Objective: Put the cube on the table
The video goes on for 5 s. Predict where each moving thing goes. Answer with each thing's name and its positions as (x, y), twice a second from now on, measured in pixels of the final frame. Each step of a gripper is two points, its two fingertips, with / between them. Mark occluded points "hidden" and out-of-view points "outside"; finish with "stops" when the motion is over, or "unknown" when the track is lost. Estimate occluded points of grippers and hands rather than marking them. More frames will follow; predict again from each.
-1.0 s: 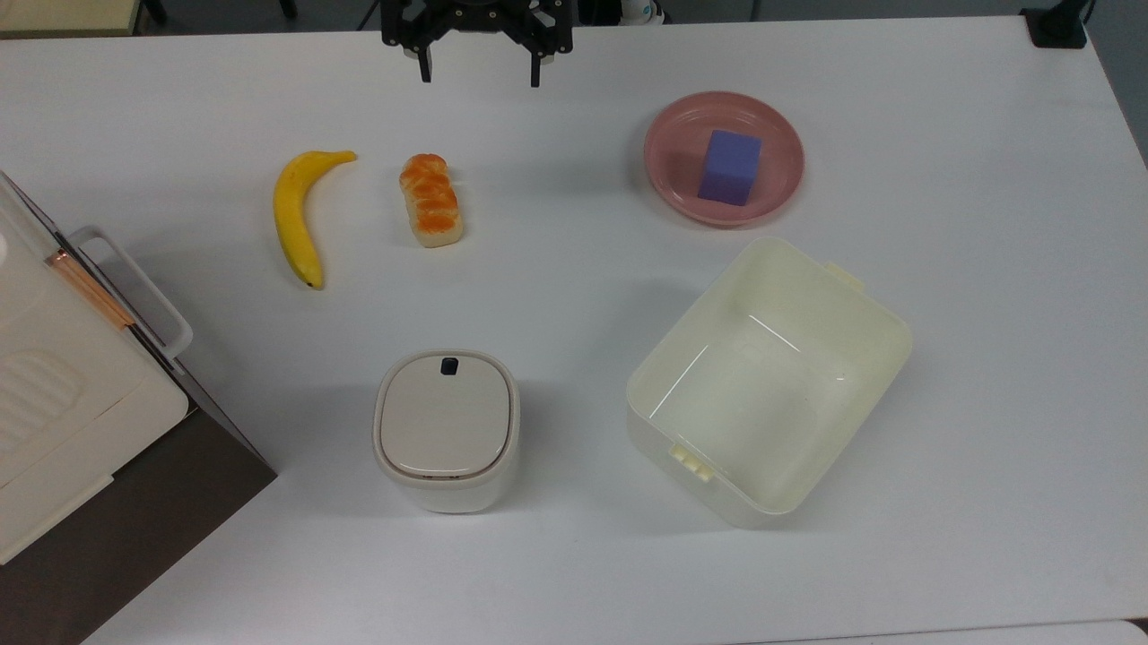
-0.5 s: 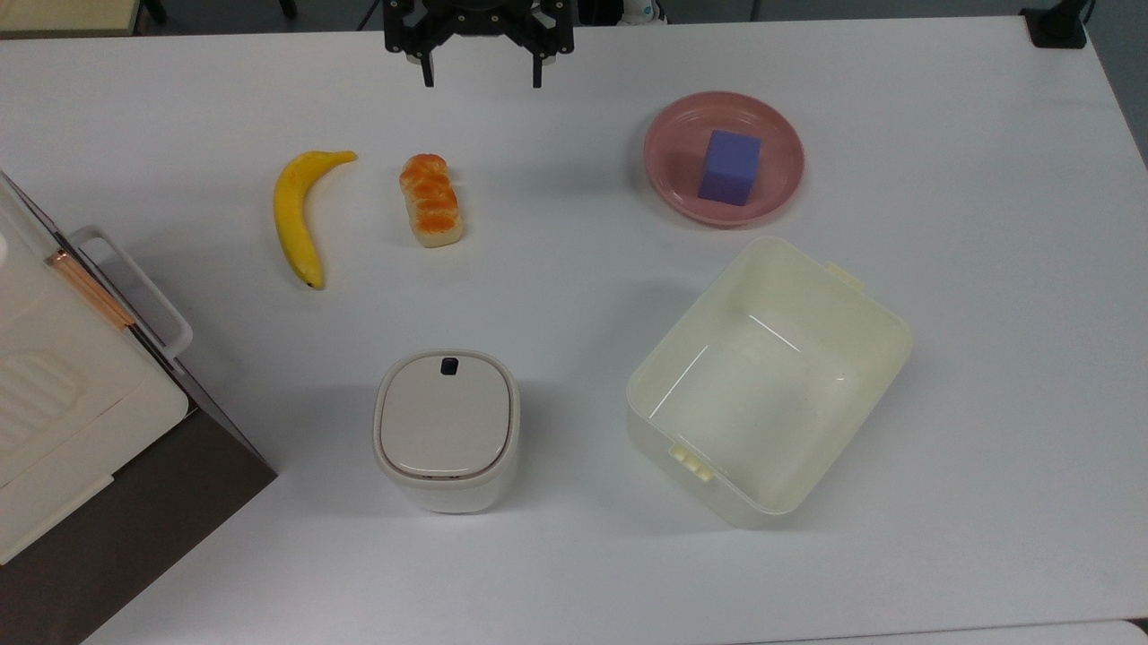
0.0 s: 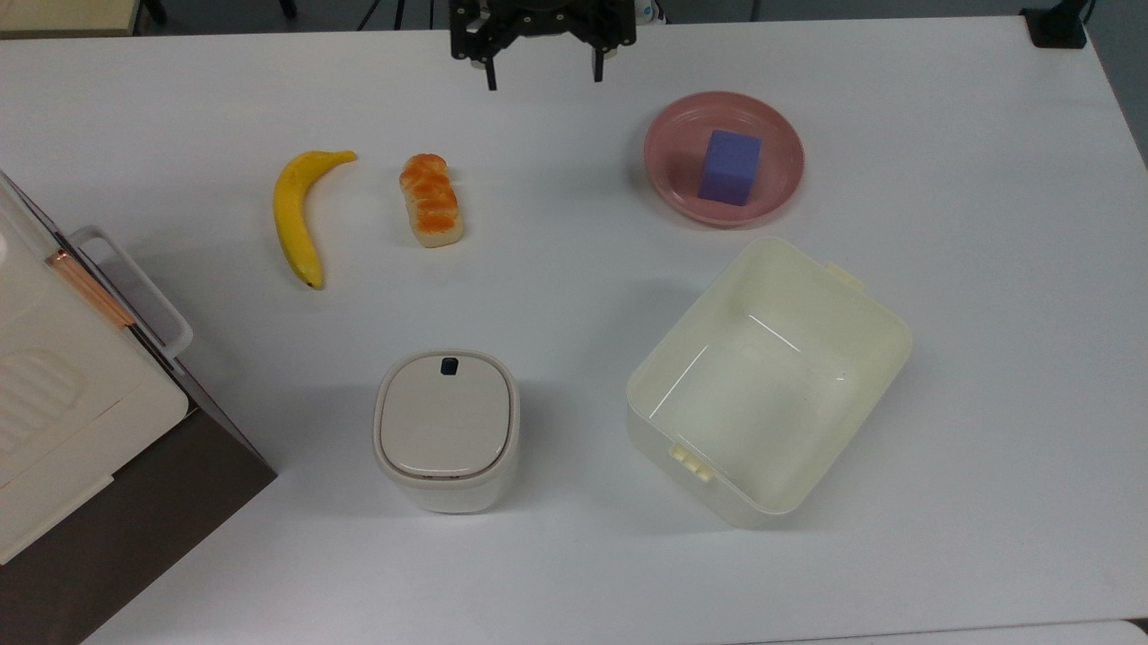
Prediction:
purple cube: (728, 168) (728, 168) (728, 168) (728, 168) (728, 168) (728, 168) (728, 168) (724, 160) (703, 150) (613, 187) (576, 286)
gripper: (493, 82)/(589, 75) (590, 80)/(682, 76) (675, 130)/(756, 139) (712, 147)/(787, 155) (692, 156)/(765, 166) (702, 157)/(773, 165) (706, 163)/(758, 169) (707, 160)/(745, 164) (684, 145)/(725, 148) (586, 180)/(632, 187) (515, 213)/(593, 231)

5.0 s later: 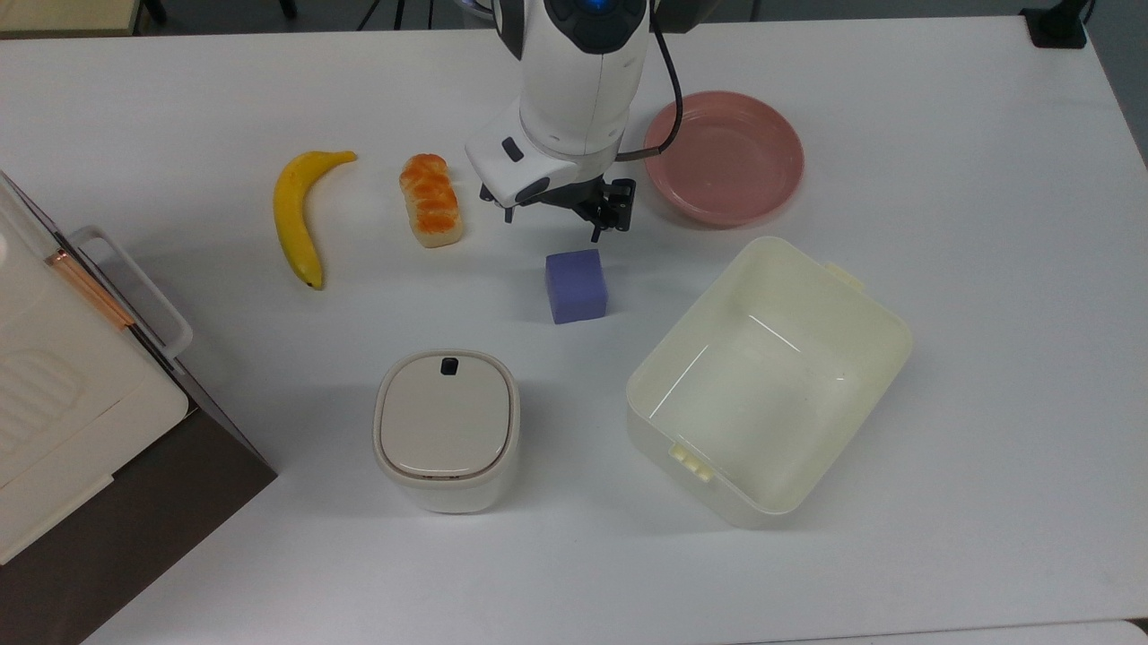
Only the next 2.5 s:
gripper: (515, 213)/(593, 231) (488, 198)/(571, 218) (413, 103)/(507, 113) (381, 46)/(479, 49) (378, 37)/(476, 39) (379, 37)/(477, 40)

